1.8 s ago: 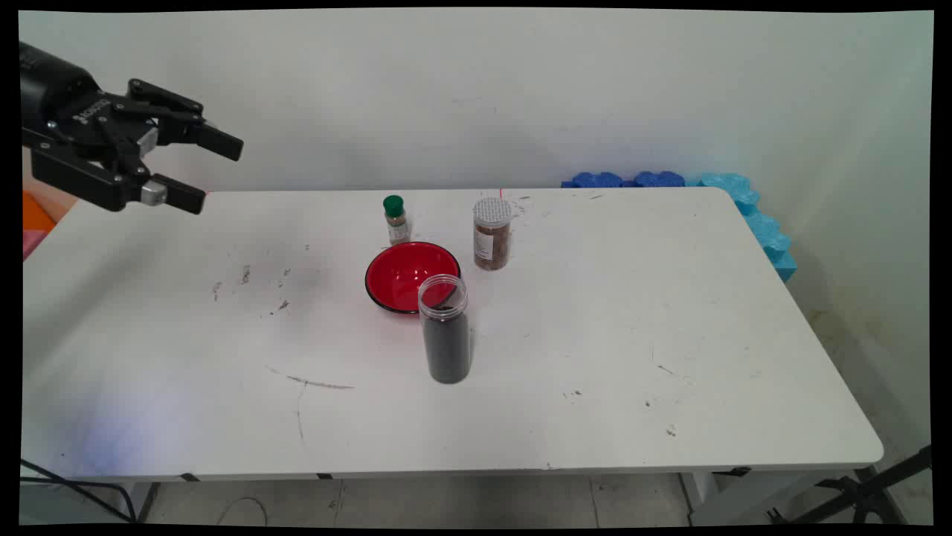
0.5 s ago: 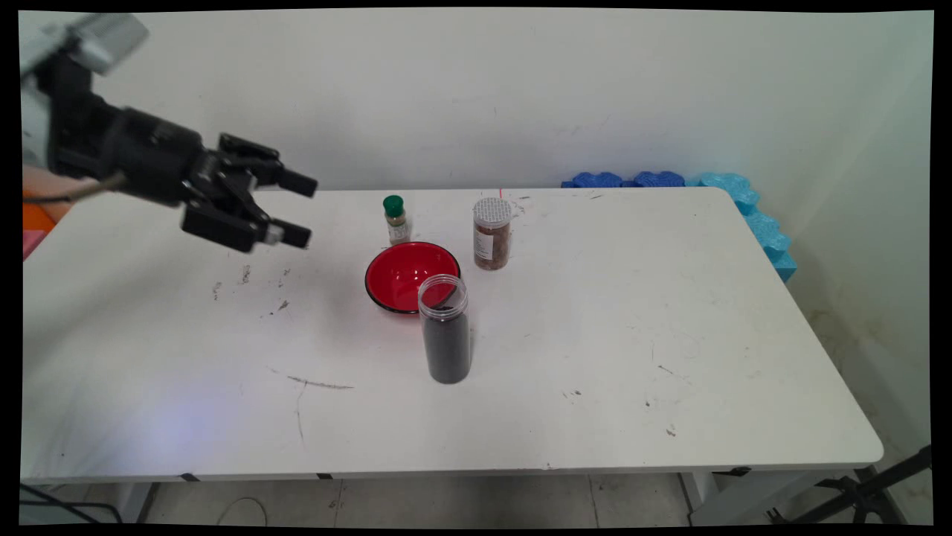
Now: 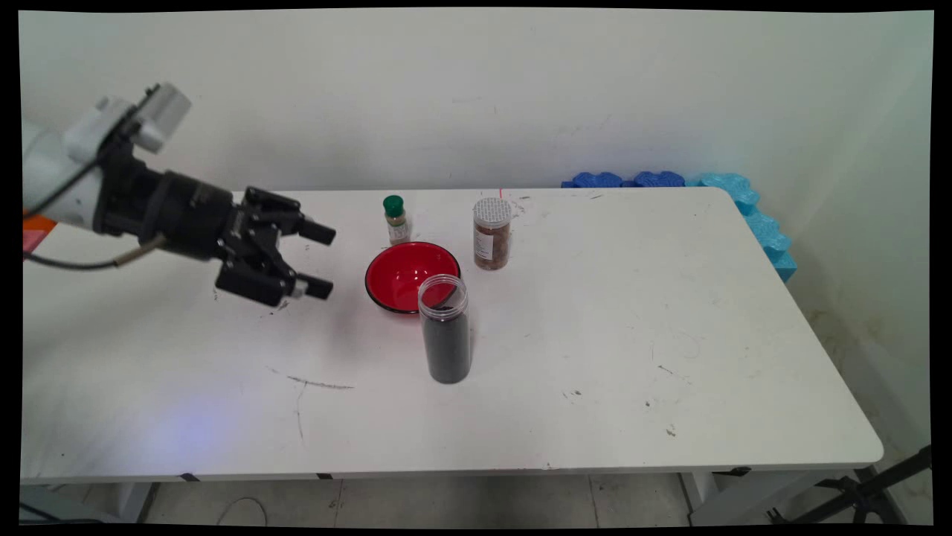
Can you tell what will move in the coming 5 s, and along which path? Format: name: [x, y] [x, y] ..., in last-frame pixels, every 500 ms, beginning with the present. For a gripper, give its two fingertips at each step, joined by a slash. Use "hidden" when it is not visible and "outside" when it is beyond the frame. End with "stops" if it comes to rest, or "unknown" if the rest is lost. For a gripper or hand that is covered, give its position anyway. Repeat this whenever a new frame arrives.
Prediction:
clear jar of black grains: [445, 329] [445, 329] [445, 329] [445, 329] [445, 329] [445, 329] [447, 330] [450, 333] [446, 315] [433, 285] [418, 253]
black two-finger gripper: [330, 290]/[333, 237] [353, 328]/[355, 272] [390, 335]/[386, 280] [421, 339]/[414, 286] [440, 341]/[432, 287] [453, 342]/[444, 290] [464, 337]/[455, 297] [469, 336]/[462, 302] [463, 318]/[456, 282] [449, 286]/[443, 251] [433, 252]/[428, 217]

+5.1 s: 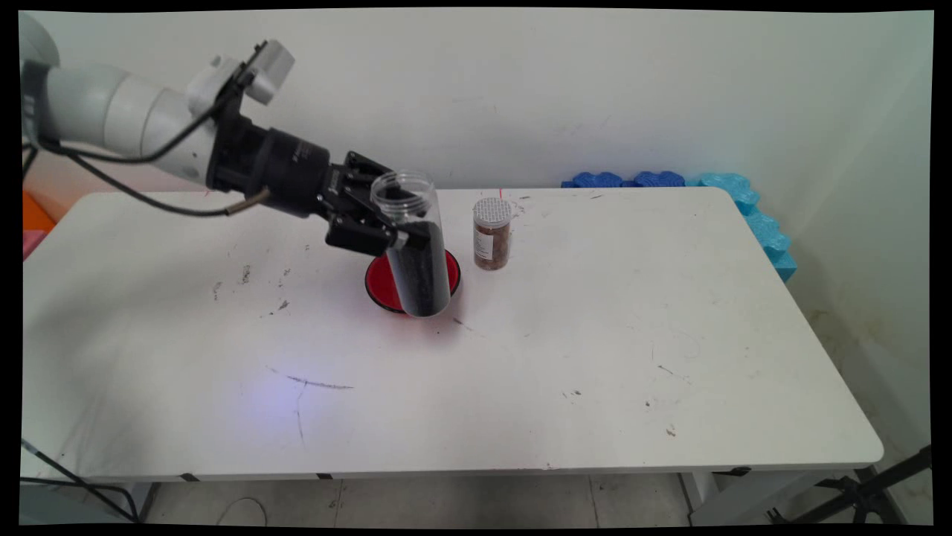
clear jar of black grains: [414, 244] [404, 239] [395, 234] [385, 248] [384, 266] [393, 272] [393, 280] [397, 288] [406, 290] [419, 288] [430, 283]
black two-finger gripper: [428, 243]/[424, 208] [419, 227]/[416, 203] [410, 212]/[407, 197] [400, 220]/[399, 219] [401, 233]/[398, 240] [409, 236]/[404, 252] [408, 242]/[403, 262] [412, 248]/[405, 272] [419, 245]/[410, 277] [426, 241]/[415, 278] [436, 241]/[420, 280]

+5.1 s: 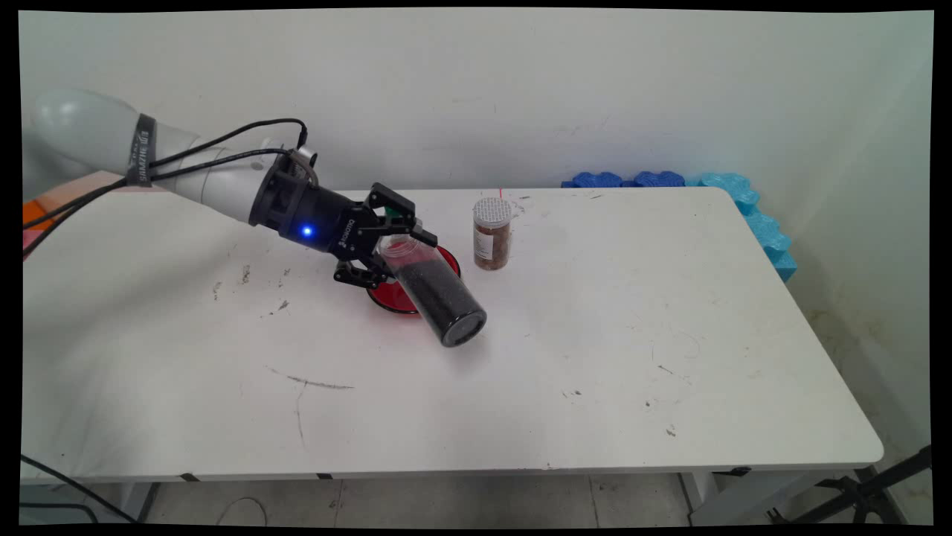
clear jar of black grains: [431, 283] [441, 277] [445, 273] [448, 267] [450, 261] [451, 256] stops
black two-finger gripper: [437, 241]/[421, 280] [443, 238]/[427, 278] [447, 235]/[429, 277] [448, 231]/[431, 274] [449, 227]/[431, 271] stops

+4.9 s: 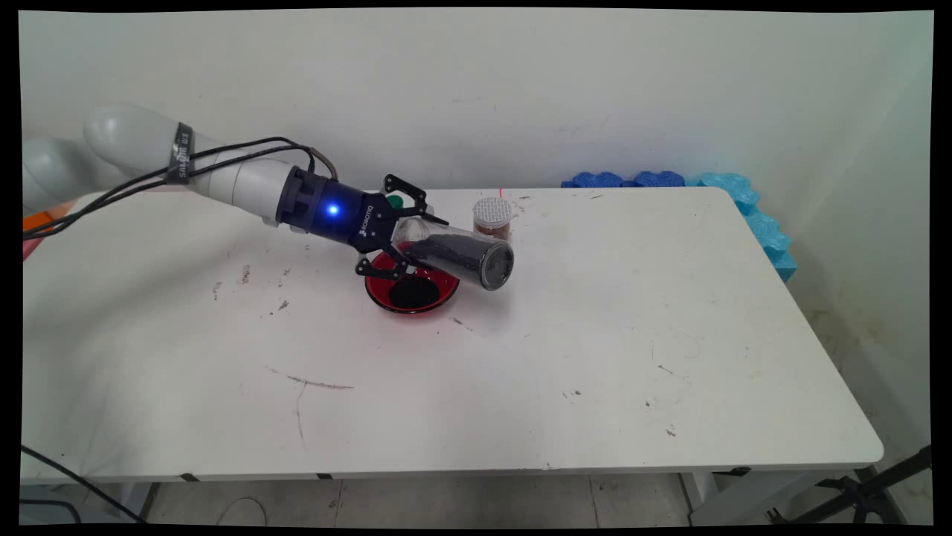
clear jar of black grains: [452, 253] [452, 252] [452, 252] [451, 252] [449, 253] [445, 257] [440, 261] [436, 254] [431, 248] [426, 240] [430, 226]
black two-finger gripper: [448, 223]/[431, 271] [448, 223]/[431, 271] [446, 223]/[431, 271] [446, 223]/[431, 271] [445, 223]/[430, 271] [443, 223]/[428, 267] [440, 223]/[425, 264] [439, 214]/[425, 250] [438, 205]/[425, 238] [436, 202]/[426, 228] [442, 189]/[433, 207]

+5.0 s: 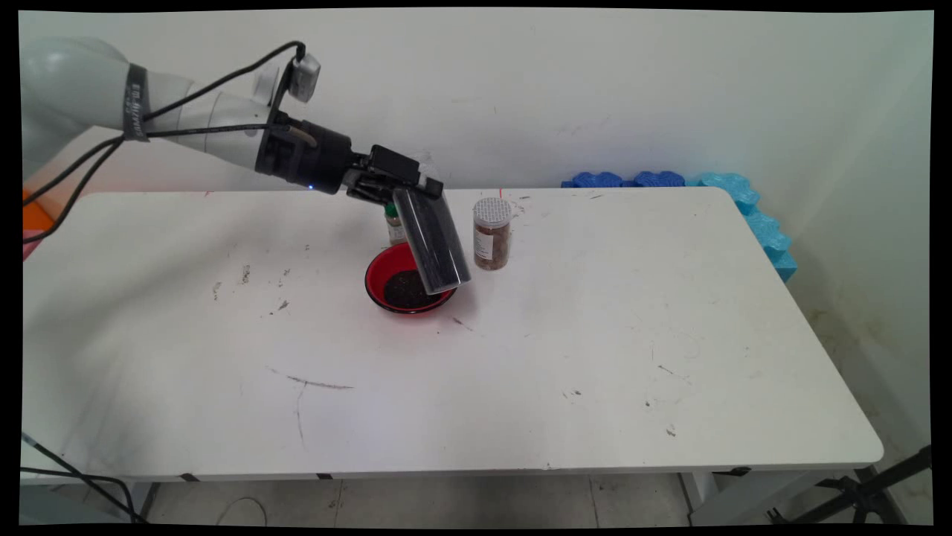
clear jar of black grains: [430, 226] [426, 219] [422, 212] [422, 208] [427, 214] [438, 241] [448, 268] [451, 295] [448, 314] [443, 329] [441, 336]
black two-finger gripper: [442, 189]/[433, 207] [439, 191]/[432, 193] [438, 194]/[431, 179] [439, 199]/[432, 170] [443, 212]/[437, 176] [454, 242]/[448, 202] [465, 271]/[459, 230] [467, 298]/[461, 261] [464, 317]/[458, 281] [460, 332]/[452, 297] [455, 340]/[448, 297]

